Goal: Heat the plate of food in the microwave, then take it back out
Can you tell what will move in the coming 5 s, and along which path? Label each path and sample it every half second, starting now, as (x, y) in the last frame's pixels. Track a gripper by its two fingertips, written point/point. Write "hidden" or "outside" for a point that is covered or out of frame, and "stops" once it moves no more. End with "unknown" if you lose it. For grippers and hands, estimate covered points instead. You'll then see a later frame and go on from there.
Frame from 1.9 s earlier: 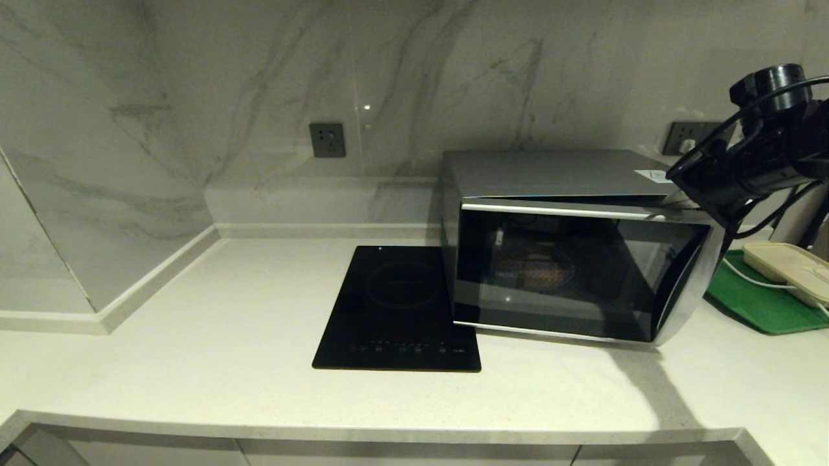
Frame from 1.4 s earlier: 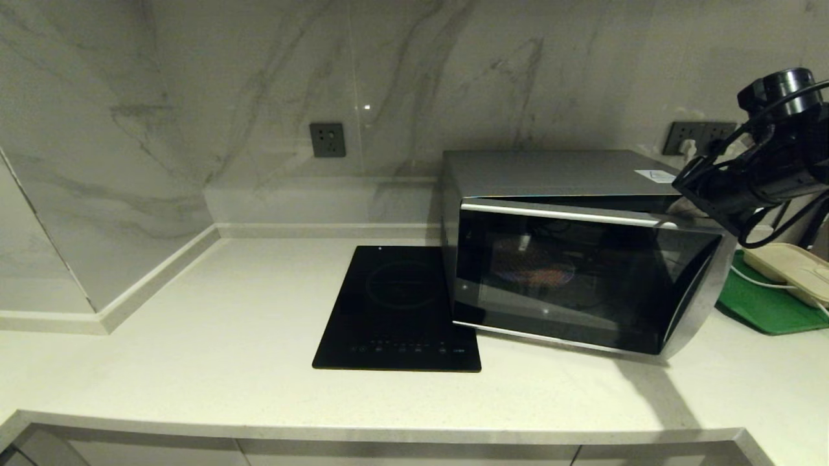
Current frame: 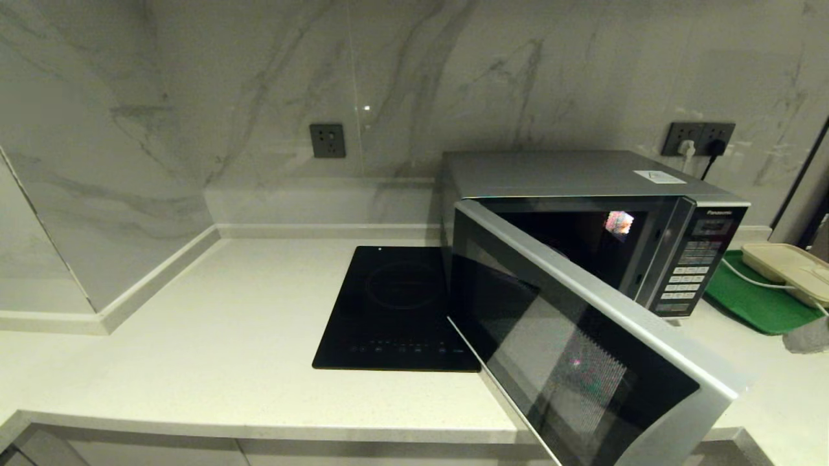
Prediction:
microwave door: (584, 352) (545, 361) (505, 362) (476, 356) stops
robot's right gripper: (792, 326)/(795, 326) (698, 324)/(700, 324) (630, 344)/(632, 344) (602, 356)/(603, 355) (600, 347)/(601, 347) (618, 310)/(620, 311) (666, 287)/(668, 289) (668, 293)/(679, 303) (608, 273)/(644, 307) (575, 263)/(613, 296) (563, 266)/(602, 299)

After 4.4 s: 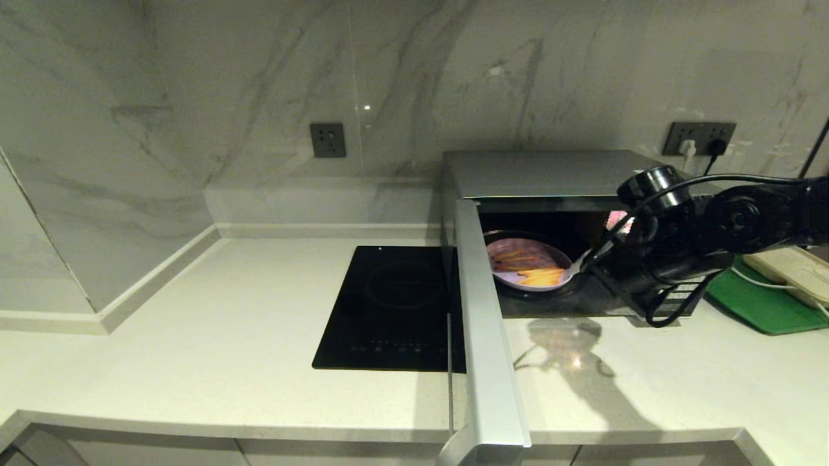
robot's right gripper: (578, 264)/(616, 298) (564, 265)/(603, 298) (562, 271)/(601, 303) (557, 271)/(596, 303) (555, 274)/(593, 305) (555, 276)/(594, 308) (562, 281)/(602, 314) (563, 270)/(601, 302) (561, 271)/(599, 303) (565, 275)/(603, 307) (565, 277)/(604, 309)

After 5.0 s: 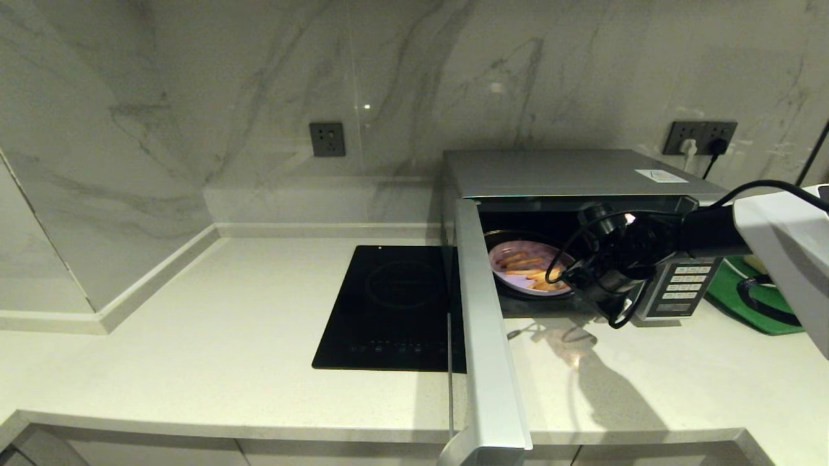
purple plate of fries: (534, 268) (537, 269) (538, 271) (539, 270) (545, 267) (574, 288) (640, 310) (758, 345) (828, 373) (828, 385) (828, 393)
robot's right gripper: (565, 277)/(604, 309) (571, 281)/(596, 301) (584, 286)/(586, 287) (585, 279)/(586, 280) (594, 272)/(595, 273) (628, 296)/(629, 298) (706, 328)/(708, 330) outside outside outside outside

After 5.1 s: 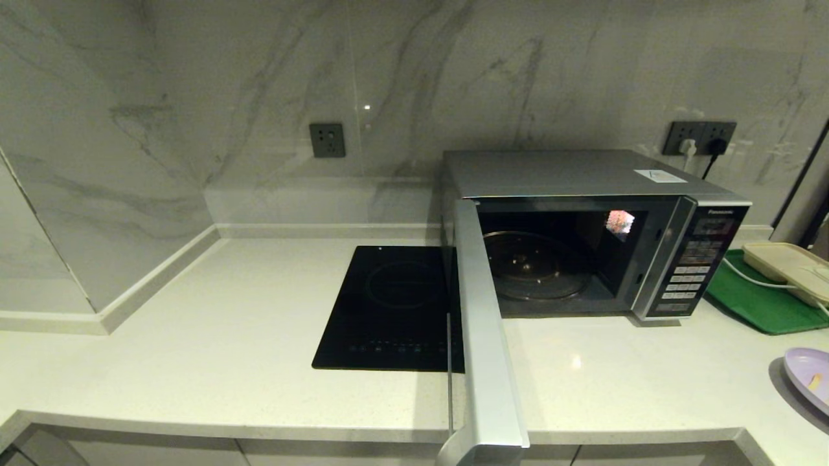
robot's right gripper: outside outside outside outside outside outside outside outside outside (693, 153)/(695, 154) (560, 194)/(562, 194)

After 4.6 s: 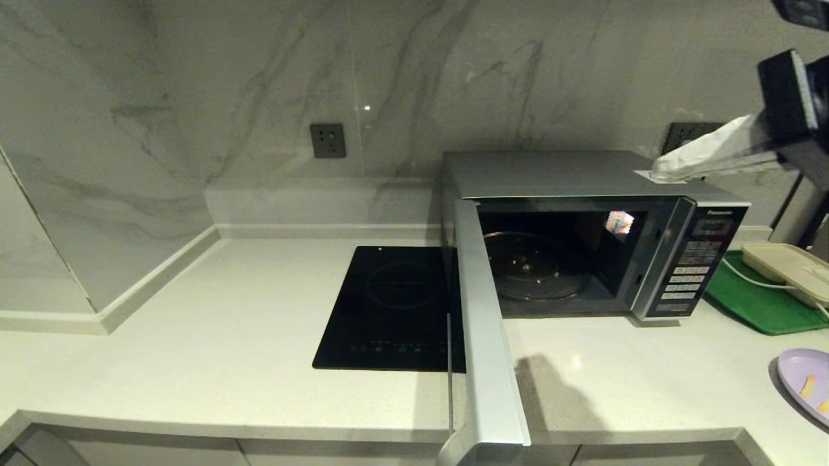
microwave door: (481, 356) (481, 356) (481, 356) (481, 356) (503, 361) (545, 361) (576, 341) (601, 314) (596, 288) (583, 271) (576, 265)
robot's right gripper: (657, 157)/(658, 158) (542, 204)/(544, 204) (487, 253)/(489, 252) (452, 287)/(454, 286) (457, 316)/(459, 315) (516, 311)/(518, 310) (612, 298)/(614, 298) (689, 271)/(692, 272) (718, 251)/(719, 252) (695, 241)/(696, 242) (673, 220)/(674, 220)

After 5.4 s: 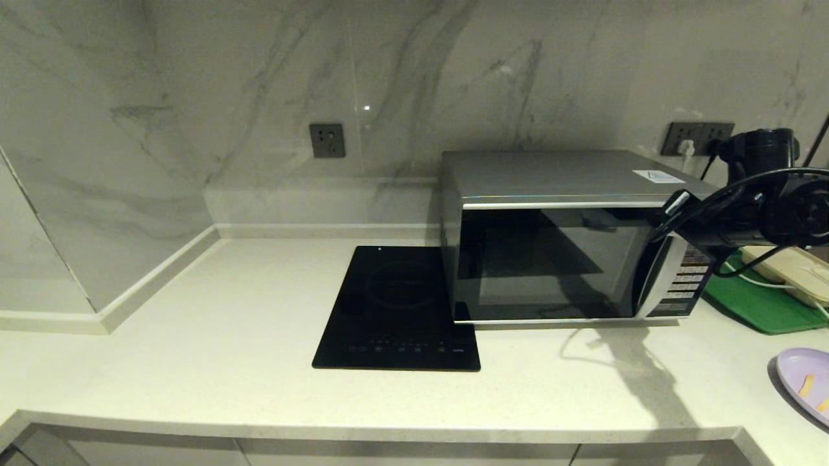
robot's right gripper: (666, 217)/(667, 218) (667, 225)/(669, 226) (638, 252)/(639, 253) (553, 228)/(554, 228) (513, 212)/(514, 212) (489, 220)/(490, 220) (481, 208)/(482, 208) (480, 209)/(481, 209) (483, 204)/(485, 204) (494, 199)/(495, 199) (609, 192)/(611, 192)

